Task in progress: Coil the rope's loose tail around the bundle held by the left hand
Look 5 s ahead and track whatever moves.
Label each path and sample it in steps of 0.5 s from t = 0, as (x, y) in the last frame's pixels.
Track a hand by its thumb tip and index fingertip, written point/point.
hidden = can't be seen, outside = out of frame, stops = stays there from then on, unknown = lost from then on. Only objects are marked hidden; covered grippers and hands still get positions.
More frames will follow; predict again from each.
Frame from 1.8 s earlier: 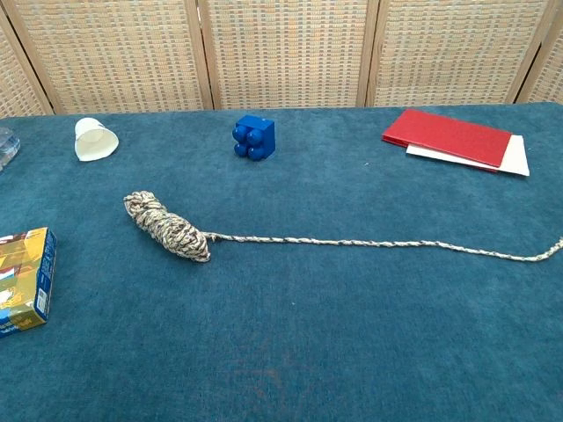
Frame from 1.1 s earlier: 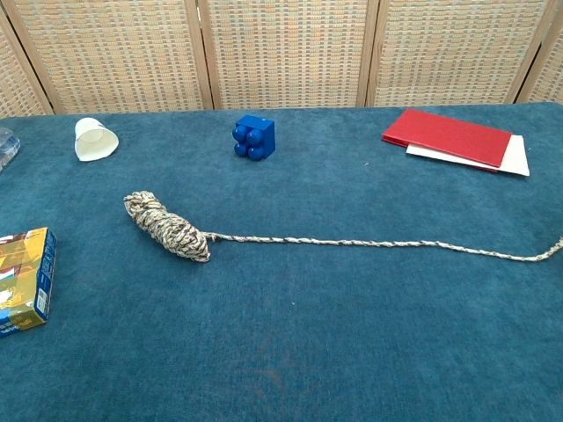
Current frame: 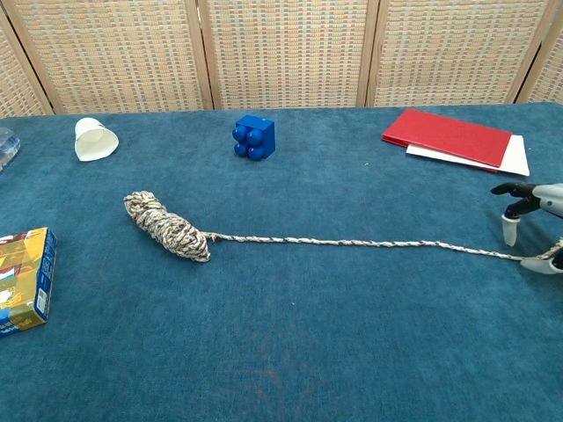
speckled rope bundle with tail: (183, 236) (183, 236) (183, 236) (183, 236) (183, 236) (183, 236) (184, 236) (188, 226) (207, 174) (251, 132) (291, 127)
left robot hand: outside outside outside outside (67, 197)/(148, 127) (126, 235)/(205, 187) (137, 234)/(189, 207) (146, 222)/(176, 205) (170, 180)/(187, 158) (219, 148)/(228, 122) (261, 144)/(267, 119)
right robot hand: (522, 262)/(510, 244) (519, 260)/(513, 252) (516, 259)/(516, 253) (517, 247)/(516, 240) (518, 235)/(518, 228) (523, 230)/(524, 223) (525, 227)/(527, 220) (527, 225)/(528, 218) (525, 223)/(526, 217) (526, 198)/(526, 191) (498, 127)/(498, 118)

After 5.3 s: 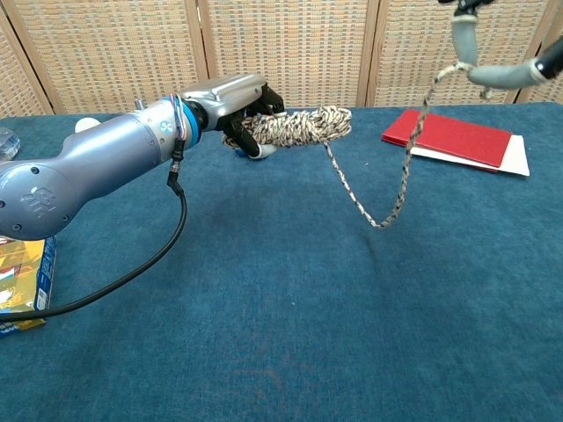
speckled rope bundle with tail: (306, 129) (309, 137) (325, 159) (328, 165) (327, 131) (335, 87) (334, 70) (327, 72) (325, 83) (330, 114) (333, 139)
left robot hand: (276, 148)/(281, 123) (287, 156)/(291, 131) (304, 178)/(313, 154) (305, 182)/(316, 159) (299, 154)/(308, 125) (309, 116)/(314, 89) (314, 98)/(310, 71) (307, 99)/(300, 74) (309, 109)/(301, 86) (306, 137)/(309, 113) (303, 158)/(313, 133)
right robot hand: (470, 75)/(468, 65) outside outside outside outside (437, 68)/(441, 60) (435, 106)/(438, 99) (437, 116)/(439, 108) (427, 107)/(428, 99) (390, 69)/(390, 61) (358, 41)/(358, 33)

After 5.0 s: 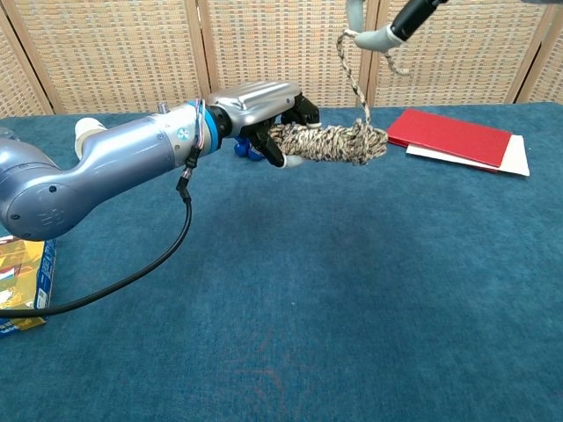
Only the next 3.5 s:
speckled rope bundle with tail: (333, 141) (335, 153) (342, 149) (347, 123) (348, 107) (348, 96) (348, 72) (348, 51)
left robot hand: (303, 159)/(313, 134) (307, 171)/(318, 148) (314, 168)/(325, 143) (320, 147)/(327, 120) (324, 133)/(328, 105) (328, 122)/(328, 94) (330, 101)/(329, 71) (328, 83)/(328, 51)
right robot hand: (356, 40)/(356, 31) (340, 27)/(342, 18) (369, 40)/(370, 33) (387, 80)/(388, 72) (393, 108)/(395, 99) (398, 123)/(397, 106) (444, 134)/(435, 94) (496, 147)/(482, 90)

